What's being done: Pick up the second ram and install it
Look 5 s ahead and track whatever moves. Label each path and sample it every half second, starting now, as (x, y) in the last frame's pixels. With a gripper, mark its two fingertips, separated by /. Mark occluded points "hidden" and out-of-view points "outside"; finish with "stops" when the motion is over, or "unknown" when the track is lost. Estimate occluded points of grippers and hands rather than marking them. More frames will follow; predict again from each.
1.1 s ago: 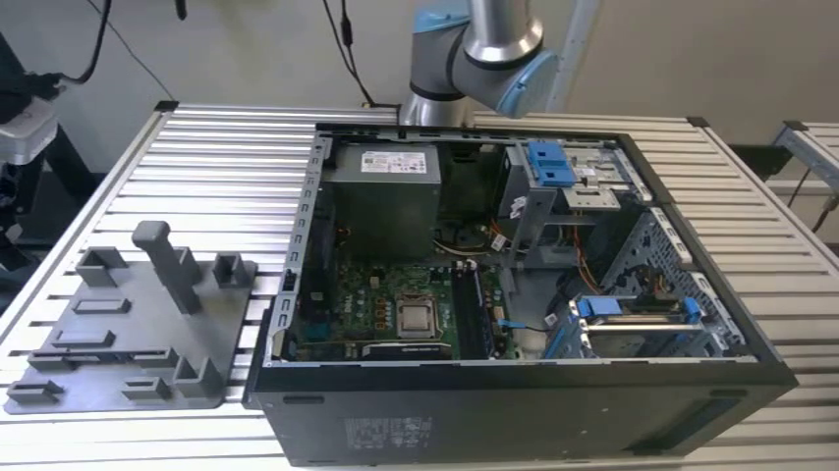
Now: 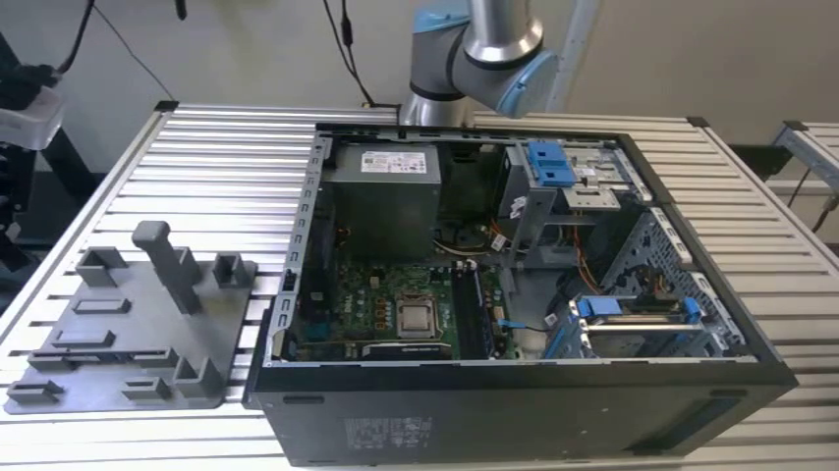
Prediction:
gripper: (9, 264)/(9, 264) (9, 264)/(8, 264) (9, 264)/(8, 265) (9, 264)/(8, 265) (8, 265)/(8, 265) (8, 265)/(8, 266) (8, 265)/(8, 266) (8, 265)/(8, 266) (8, 265)/(8, 266) (9, 264)/(7, 267) (17, 253)/outside

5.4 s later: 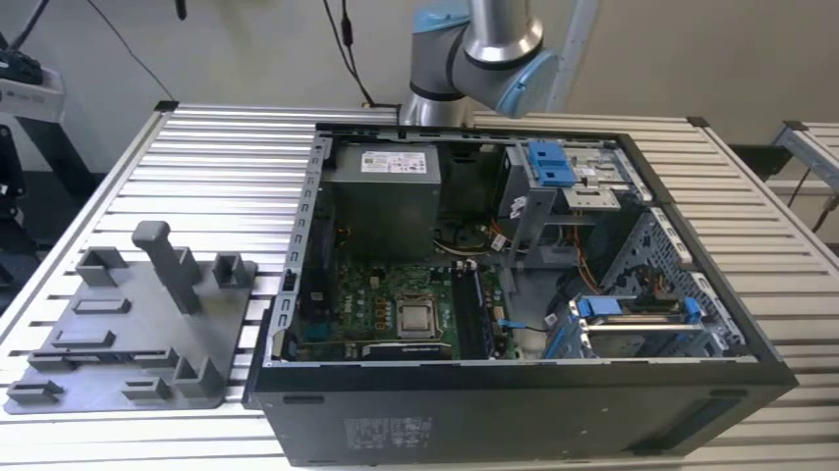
gripper: (19, 250)/outside (20, 252)/outside (22, 255)/(1, 285) (22, 256)/(3, 286) (24, 260)/(5, 290) (29, 267)/(10, 297) (34, 274)/(16, 304) (35, 276)/(17, 305) (37, 277)/(19, 307) (40, 281)/(22, 310) (42, 283)/(24, 313)

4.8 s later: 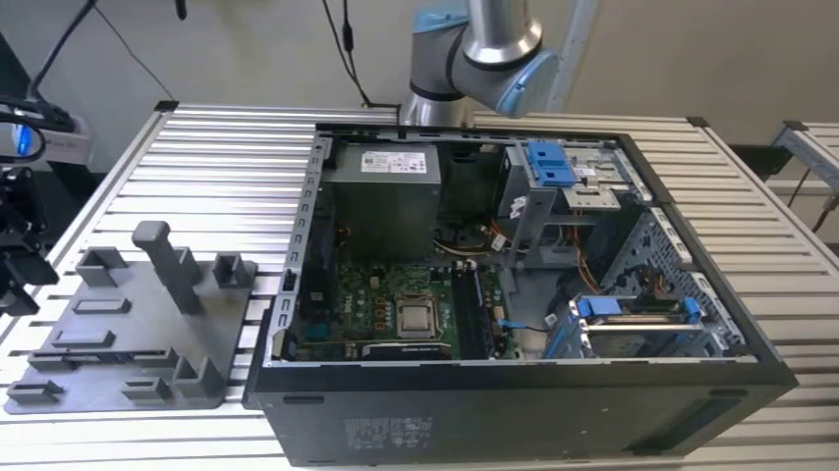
gripper: (41, 282)/(23, 312) (43, 285)/(25, 314) (45, 287)/(27, 317) (47, 290)/(31, 319) (50, 293)/(33, 322) (52, 295)/(35, 324) (52, 295)/(35, 324) (53, 297)/(37, 326) stops

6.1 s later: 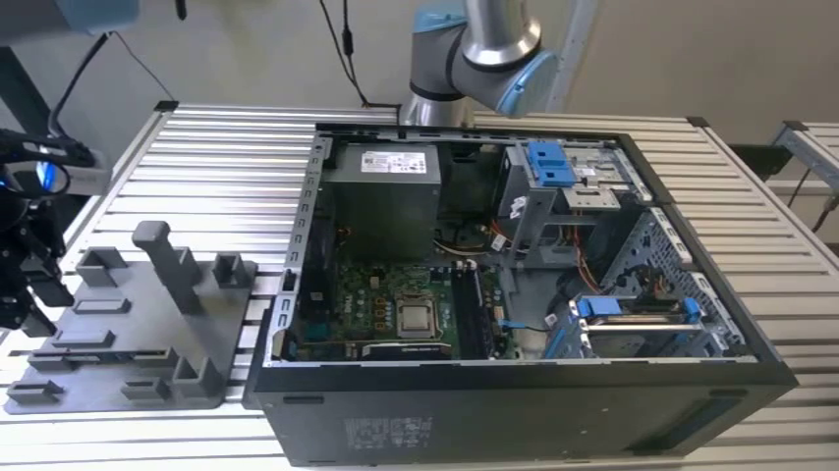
gripper: (57, 305)/(41, 334) (58, 306)/(42, 335) (59, 308)/(43, 336) (60, 309)/(44, 337) (61, 310)/(45, 338) (61, 311)/(46, 339) (62, 312)/(46, 340) (63, 313)/(47, 341) (64, 314)/(48, 343) stops

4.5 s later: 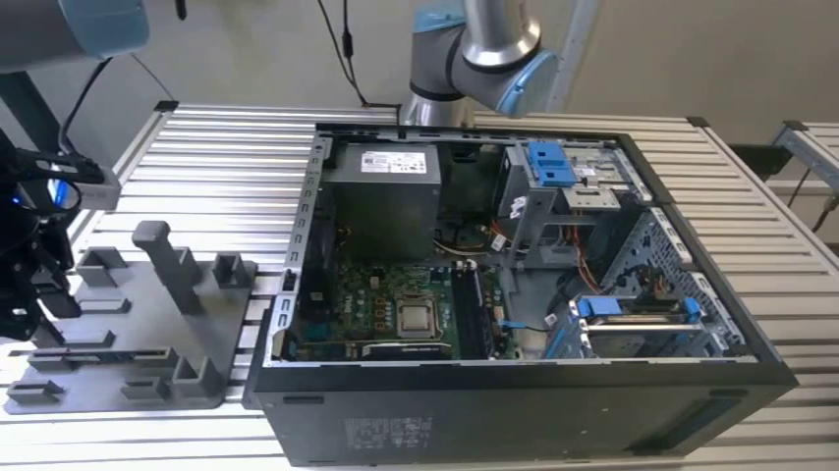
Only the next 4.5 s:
gripper: (65, 316)/(50, 345) (67, 319)/(52, 348) (68, 323)/(53, 351) (70, 326)/(54, 355) (72, 330)/(57, 358) (75, 333)/(60, 361) (80, 336)/(66, 364) (84, 340)/(70, 368) (89, 345)/(74, 372) (92, 346)/(77, 373)

